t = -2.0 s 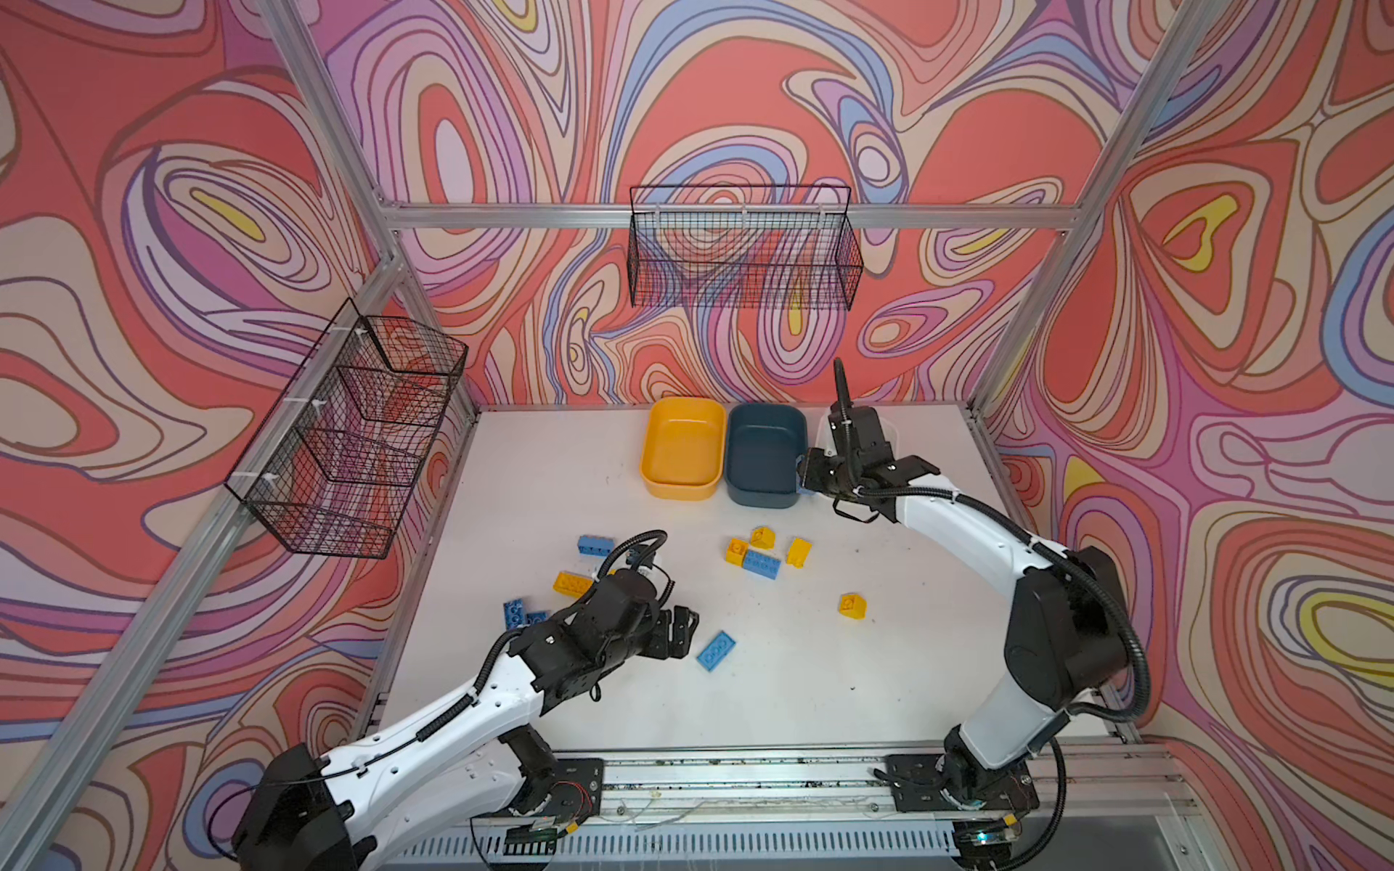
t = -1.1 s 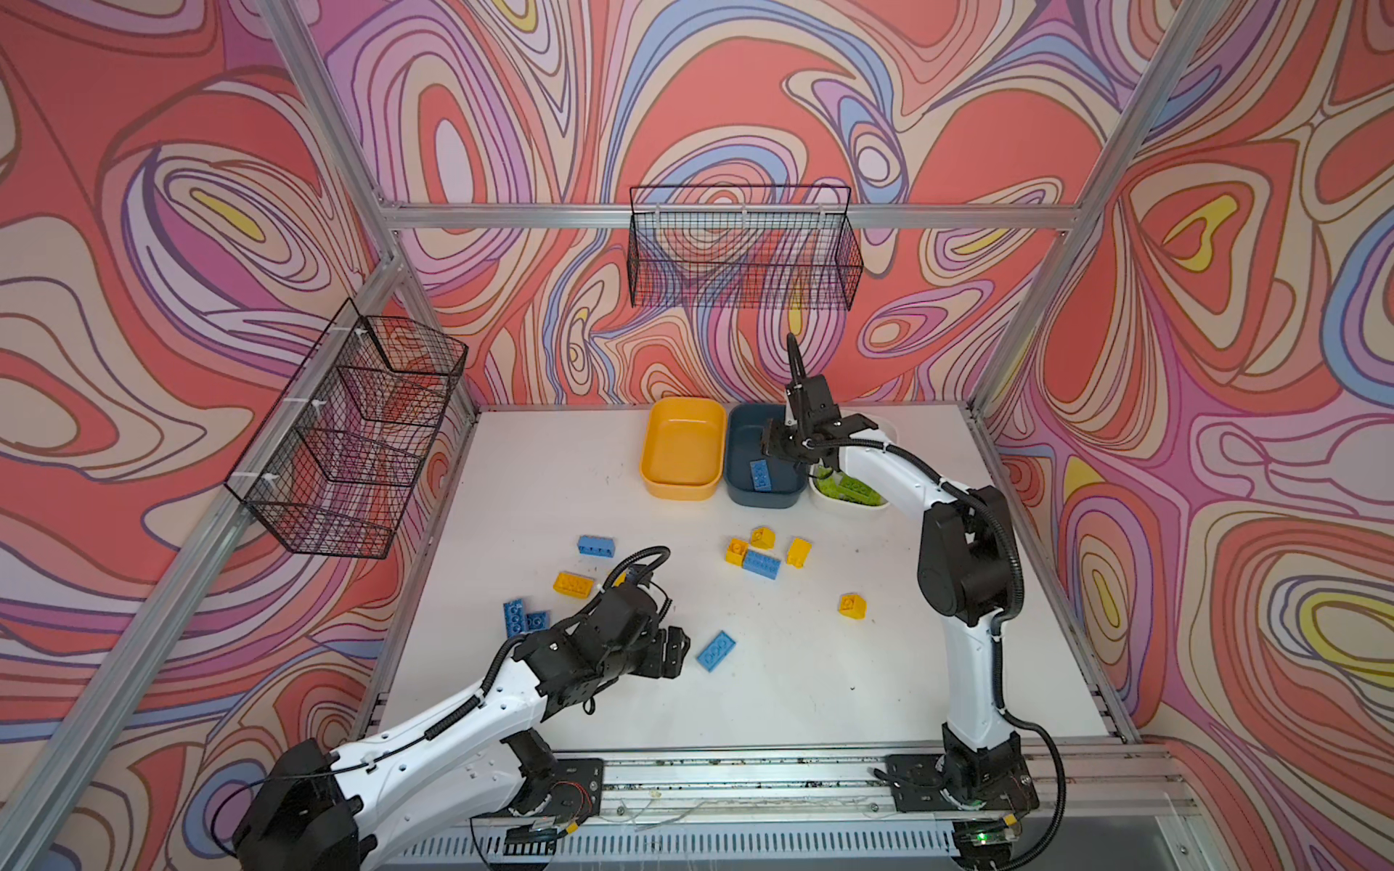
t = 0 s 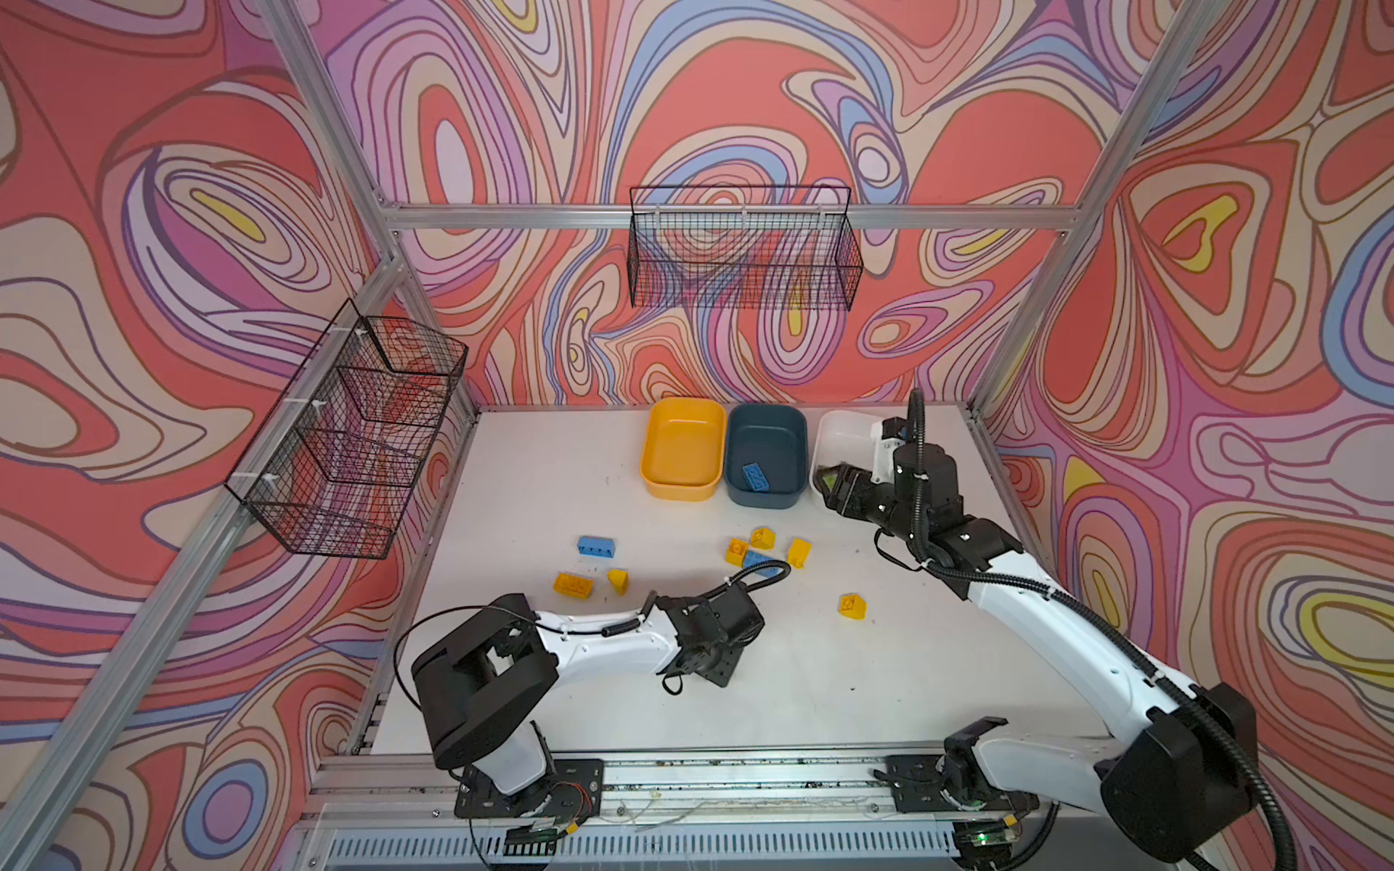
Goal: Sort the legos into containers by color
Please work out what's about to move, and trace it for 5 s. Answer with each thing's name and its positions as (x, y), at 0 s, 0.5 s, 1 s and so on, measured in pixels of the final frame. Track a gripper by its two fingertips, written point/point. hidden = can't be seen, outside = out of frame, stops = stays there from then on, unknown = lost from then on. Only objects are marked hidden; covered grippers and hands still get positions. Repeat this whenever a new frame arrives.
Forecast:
blue lego brick: (760, 564) (760, 564) (760, 564) (760, 564) (760, 564) (760, 564) (757, 565) (752, 566) hidden (747, 514) (750, 491)
robot's left gripper: (702, 649)/(728, 663) (714, 641)/(728, 649) (744, 519)/(759, 524) (769, 443)/(784, 445) (750, 441)/(783, 444) (708, 437)/(751, 440) (635, 498)/(682, 499) (591, 524)/(642, 525) (581, 533)/(633, 535) (575, 550)/(626, 552) (575, 585)/(624, 585)
robot's right gripper: (818, 474)/(848, 481) (824, 493)/(854, 500) (822, 542)/(852, 549) (817, 580)/(846, 584) (803, 583)/(831, 583) (763, 565)/(792, 560) (751, 567)/(780, 561) (734, 582)/(760, 572) (739, 578)/(750, 573) (747, 550)/(760, 545) (734, 467)/(748, 465)

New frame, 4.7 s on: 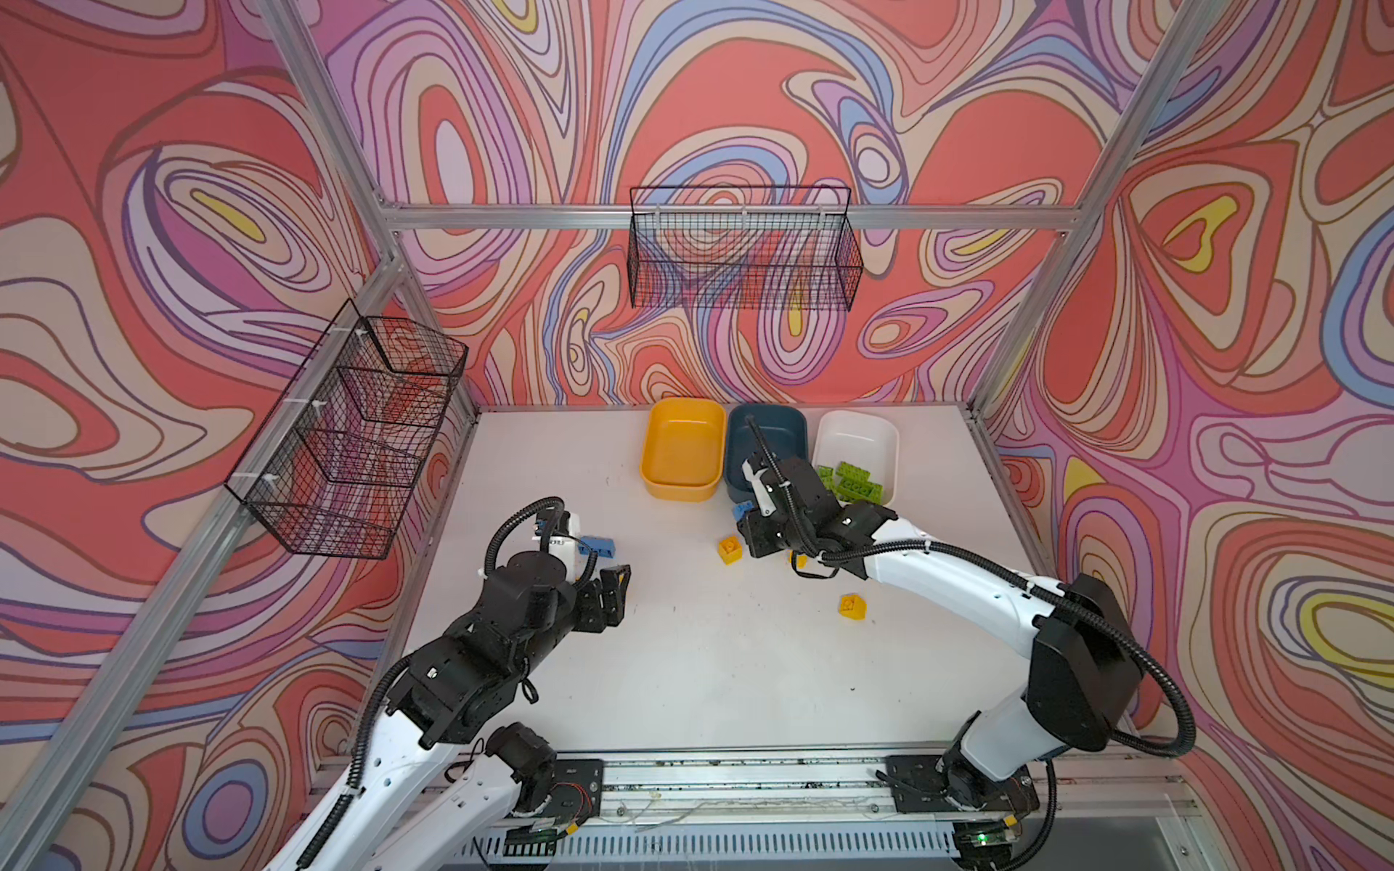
blue lego brick: (747, 514) (752, 477) (752, 462) stops
robot's left gripper: (577, 568)/(627, 570) (571, 597)/(618, 593) (555, 610)/(612, 597) (560, 588)/(617, 570) (576, 559)/(620, 535) (585, 558)/(619, 535) (591, 547)/(614, 531) (598, 543)/(607, 537) (634, 494)/(644, 490) (724, 454)/(733, 452) (766, 454)/(775, 451)
robot's right gripper: (741, 525)/(754, 521) (745, 454)/(758, 453) (744, 441)/(769, 443) (766, 449)/(796, 452) (797, 512)/(825, 512) (803, 533)/(832, 532) (801, 542)/(829, 541) (800, 542)/(829, 541) (799, 550)/(827, 549) (806, 552)/(833, 551) (809, 562)/(836, 561)

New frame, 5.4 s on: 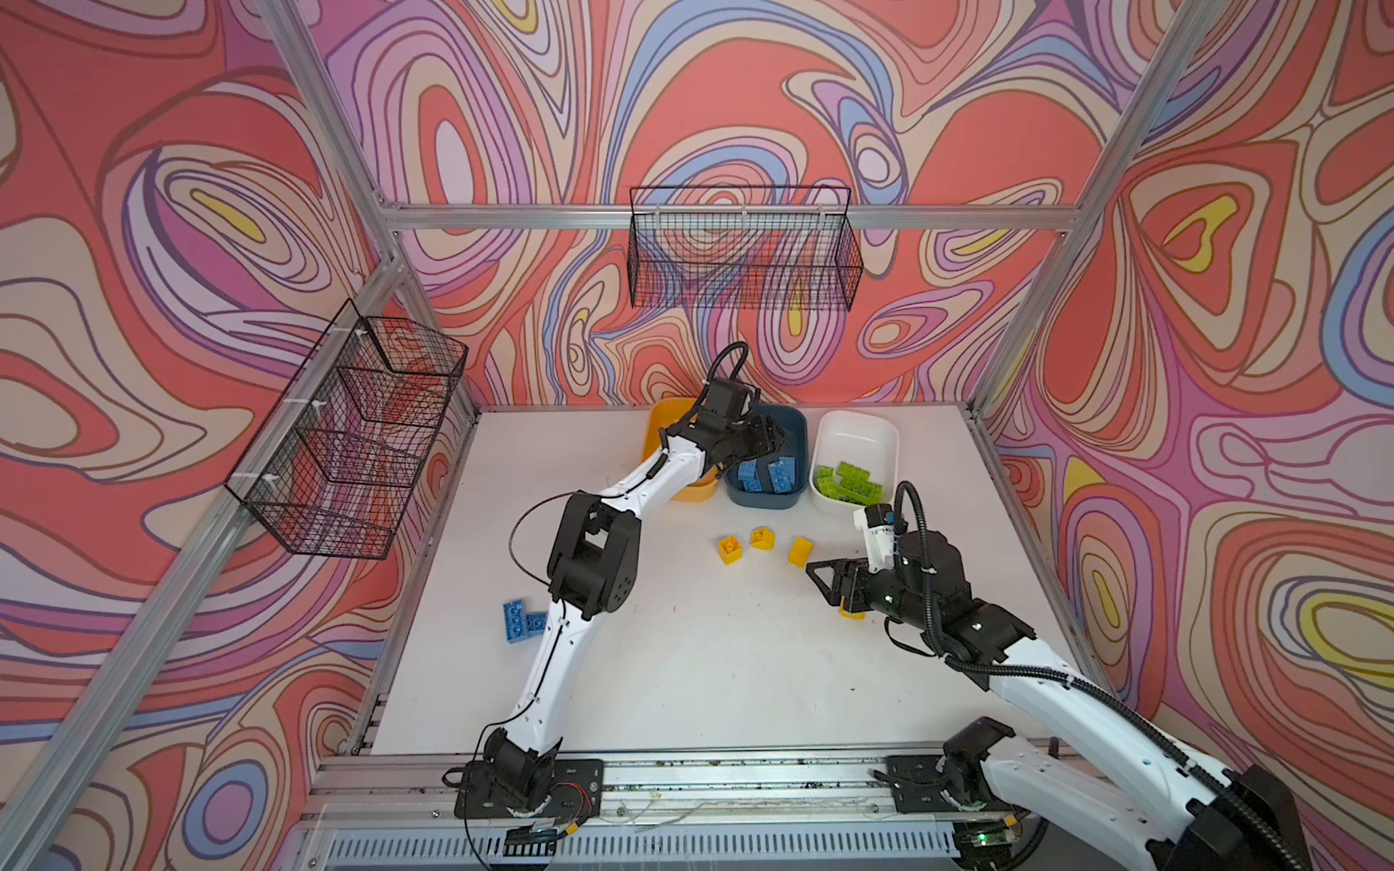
blue lego brick: (514, 621) (514, 621) (514, 621) (508, 621) (505, 621) (505, 621) (507, 623) (539, 614) (598, 595) (657, 581) (710, 587)
blue lego brick: (536, 623) (536, 623) (536, 623) (530, 623) (527, 623) (527, 623) (527, 625) (558, 618) (616, 604) (674, 594) (723, 601)
robot's left gripper: (760, 445)/(787, 436) (678, 394)/(716, 386) (481, 450)/(533, 438) (462, 500)/(517, 486) (464, 507)/(518, 493) (464, 510)/(519, 496) (470, 511)/(525, 497) (482, 506)/(536, 494) (518, 517)/(567, 506) (560, 529)/(601, 516) (582, 544)/(619, 530)
robot's right gripper: (807, 568)/(835, 566) (720, 583)/(749, 573) (554, 640)/(576, 615) (518, 655)/(536, 624) (522, 650)/(540, 612) (519, 650)/(533, 614) (528, 640)/(535, 621) (552, 640)/(558, 626) (621, 626)/(627, 613) (677, 611)/(687, 600) (733, 617)/(744, 609)

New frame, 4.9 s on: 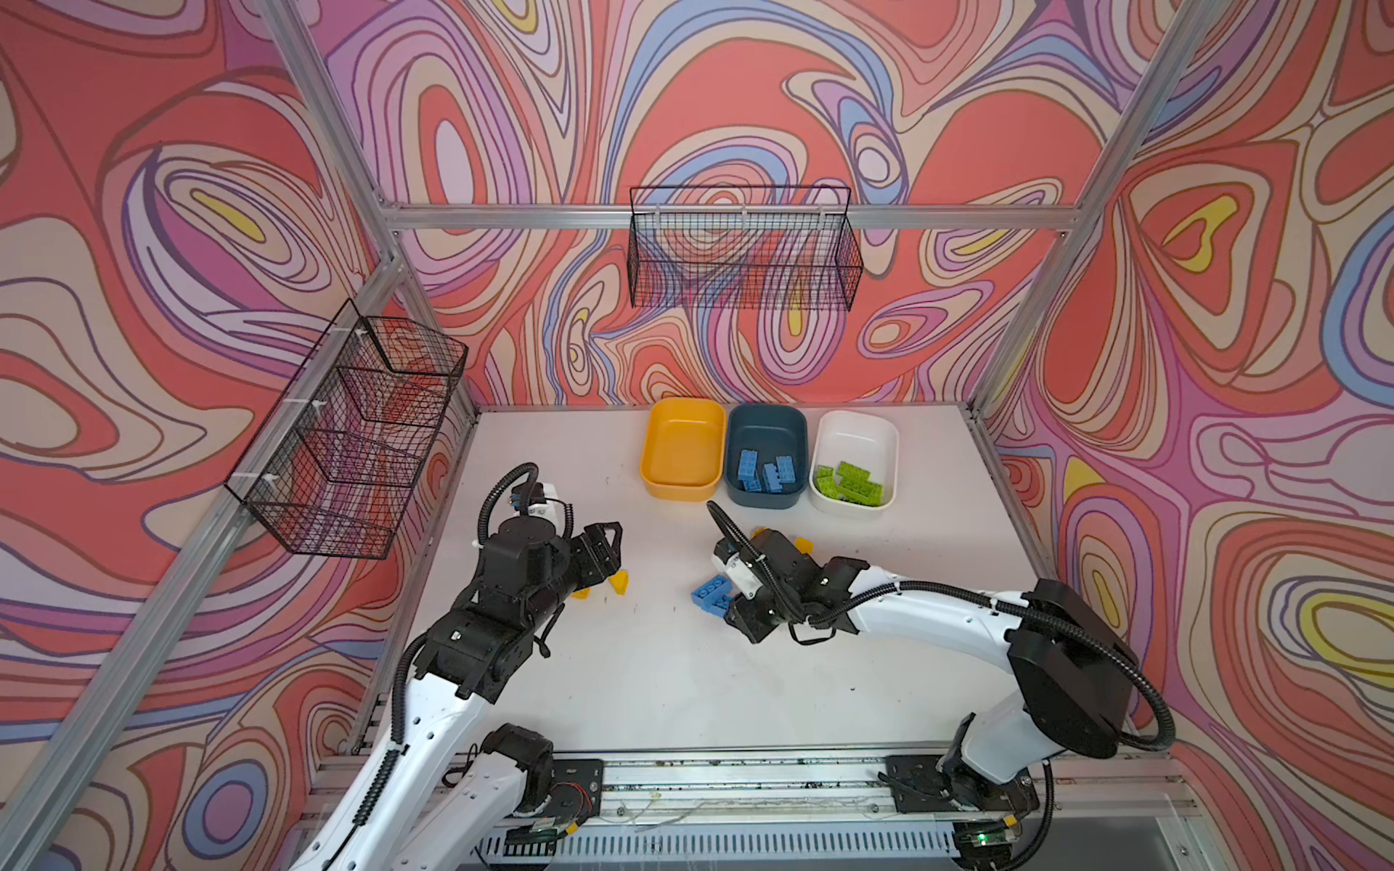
blue lego brick: (710, 590) (706, 576) (688, 584) (688, 584) (688, 584) hidden hidden hidden hidden (758, 479) (760, 479)
blue lego brick: (723, 603) (724, 584) (733, 555) (762, 511) (788, 470) stops
robot's left gripper: (580, 542)/(618, 528) (592, 551)/(628, 537) (602, 564)/(638, 551) (634, 591)/(674, 585) (654, 588)/(693, 587) (666, 587)/(702, 588) (678, 585)/(698, 586) (707, 528)/(722, 529) (760, 455)/(775, 455) (740, 453)/(775, 450) (635, 481)/(677, 476)
robot's right gripper: (728, 618)/(738, 610) (735, 607)/(745, 602) (744, 533)/(754, 531) (768, 457)/(781, 457) (766, 445)/(795, 447) (793, 463)/(823, 465) (814, 473)/(844, 474) (815, 502)/(845, 503) (823, 546)/(850, 549) (797, 556)/(832, 554) (727, 545)/(764, 536)

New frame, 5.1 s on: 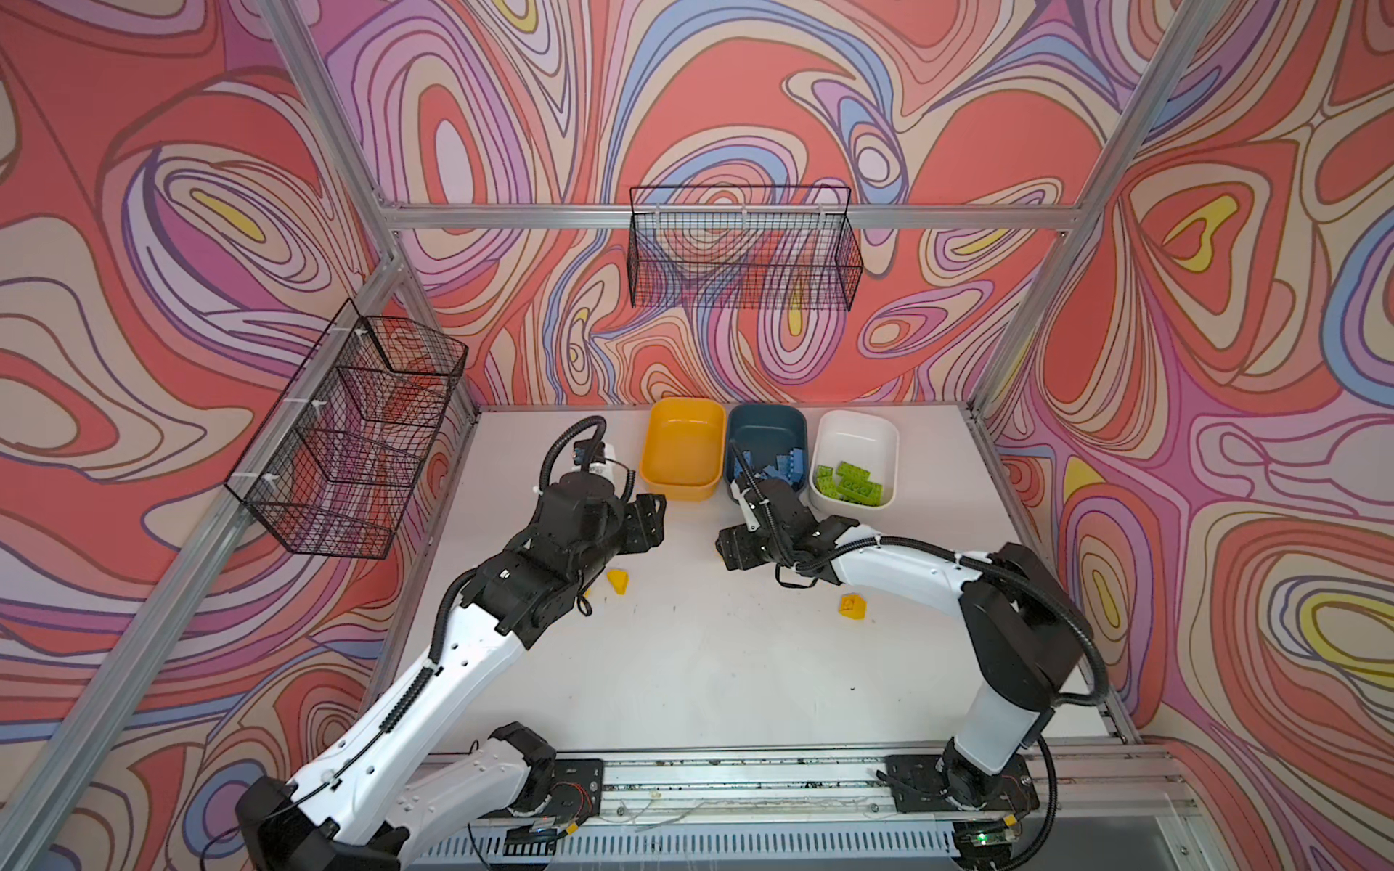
small yellow lego piece: (616, 579) (616, 579) (616, 579) (616, 579) (616, 579) hidden hidden (632, 564) hidden hidden (699, 462)
robot's left gripper: (619, 506)/(662, 501) (583, 582)/(624, 575) (583, 612)/(622, 601) (585, 641)/(622, 628) (600, 605)/(640, 597) (602, 592)/(636, 585) (619, 574)/(641, 570) (627, 559)/(640, 557) (655, 460)/(669, 457) (677, 442)/(696, 438) (640, 450)/(677, 443)
robot's right gripper: (718, 545)/(754, 534) (719, 552)/(733, 547) (686, 489)/(699, 484) (669, 465)/(693, 459) (690, 438)/(723, 431) (757, 495)/(792, 491) (783, 520)/(816, 515) (789, 520)/(822, 514) (794, 530)/(827, 524) (804, 573)/(840, 569) (788, 554)/(826, 558)

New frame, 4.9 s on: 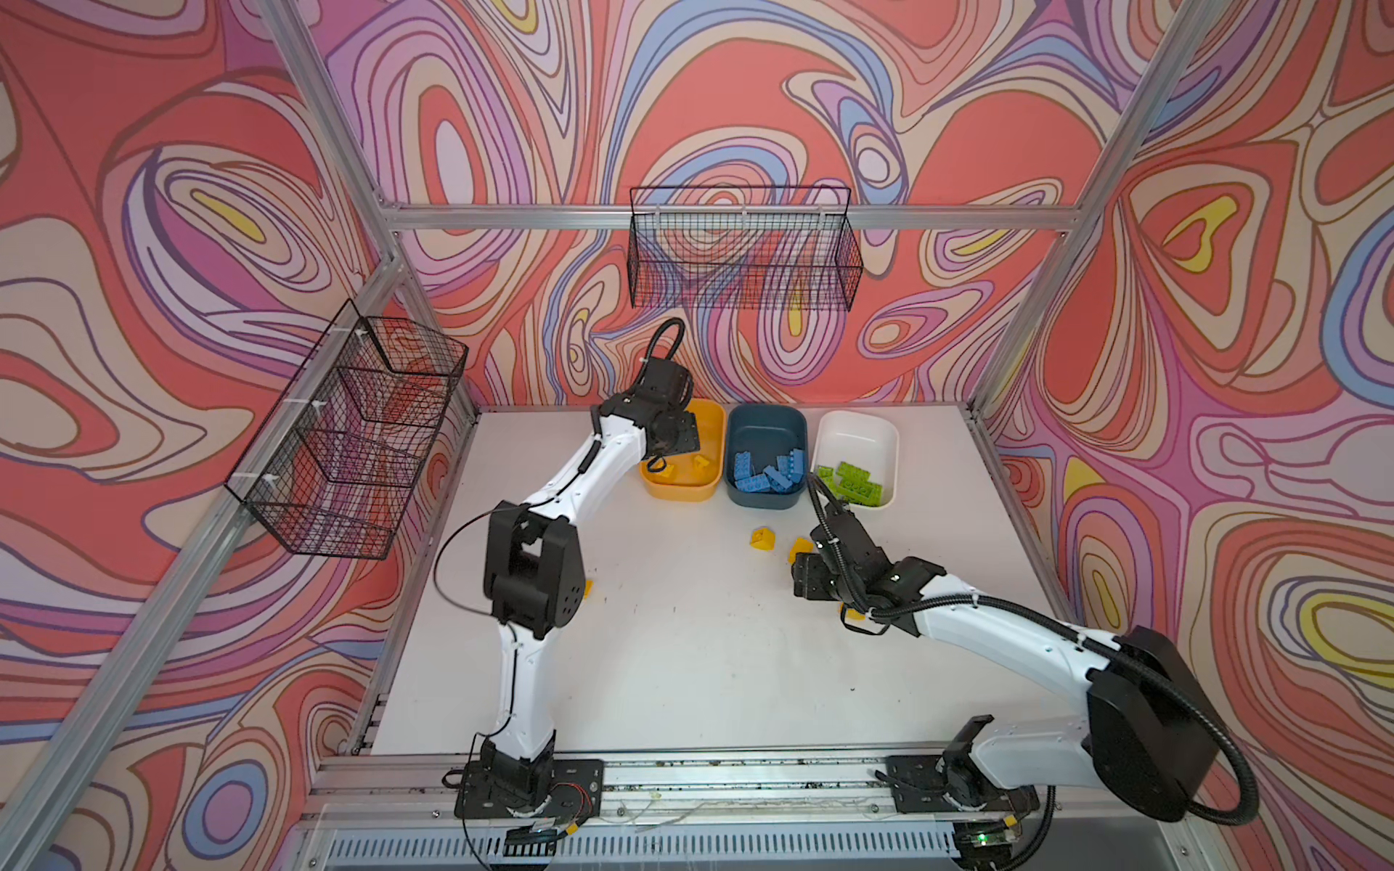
yellow lego brick: (799, 551) hidden hidden hidden hidden (690, 475) stops
long yellow lego brick: (573, 584) hidden hidden hidden hidden hidden hidden hidden hidden hidden (673, 464)
robot's left gripper: (656, 443)/(690, 437) (615, 526)/(652, 515) (598, 559)/(635, 548) (586, 592)/(623, 579) (580, 620)/(615, 604) (570, 641)/(615, 619) (564, 609)/(604, 581) (568, 591)/(605, 568) (583, 574)/(597, 566) (614, 485)/(627, 478) (667, 447)/(680, 442)
robot's right gripper: (794, 568)/(833, 570) (783, 546)/(816, 554) (782, 541)/(796, 544) (737, 498)/(750, 499) (672, 456)/(685, 456) (665, 447)/(690, 446) (715, 451)/(742, 449) (764, 501)/(791, 498) (780, 518)/(807, 516) (796, 545)/(825, 544) (833, 585)/(869, 590)

